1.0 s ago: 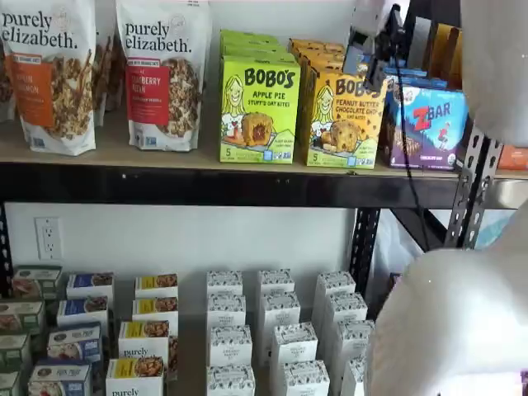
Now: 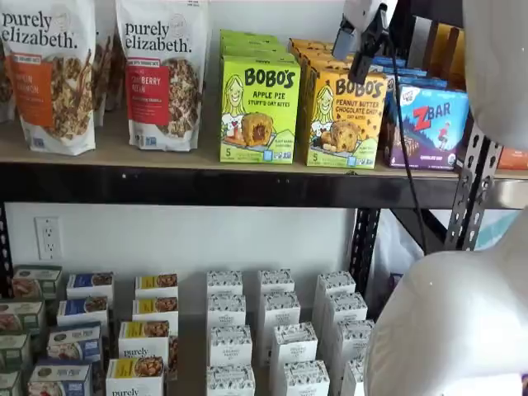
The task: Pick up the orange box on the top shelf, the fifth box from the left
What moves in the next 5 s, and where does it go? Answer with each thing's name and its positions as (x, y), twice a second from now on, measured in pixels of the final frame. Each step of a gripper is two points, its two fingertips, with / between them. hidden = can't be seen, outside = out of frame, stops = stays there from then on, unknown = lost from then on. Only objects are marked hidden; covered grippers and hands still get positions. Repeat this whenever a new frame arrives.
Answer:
robot gripper: (356, 82)/(339, 58) (365, 78)/(349, 54) (370, 77)/(351, 55) (370, 89)/(353, 65) (371, 105)/(354, 80) (370, 113)/(353, 89) (370, 114)/(354, 91) (369, 114)/(357, 95) (368, 113)/(361, 101) stops

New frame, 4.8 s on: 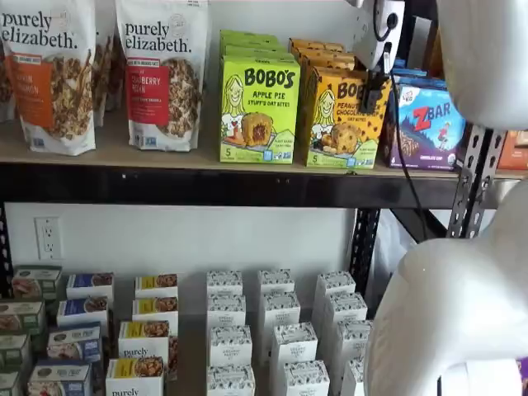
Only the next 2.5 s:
orange Bobo's peanut butter chocolate chip box: (345, 117) (345, 117) (346, 116) (350, 108) (363, 112) (374, 119)
robot gripper: (366, 113)/(361, 101) (367, 112)/(361, 100) (368, 111)/(362, 99) (373, 102)/(367, 91) (389, 107)/(381, 96) (402, 114)/(393, 102)

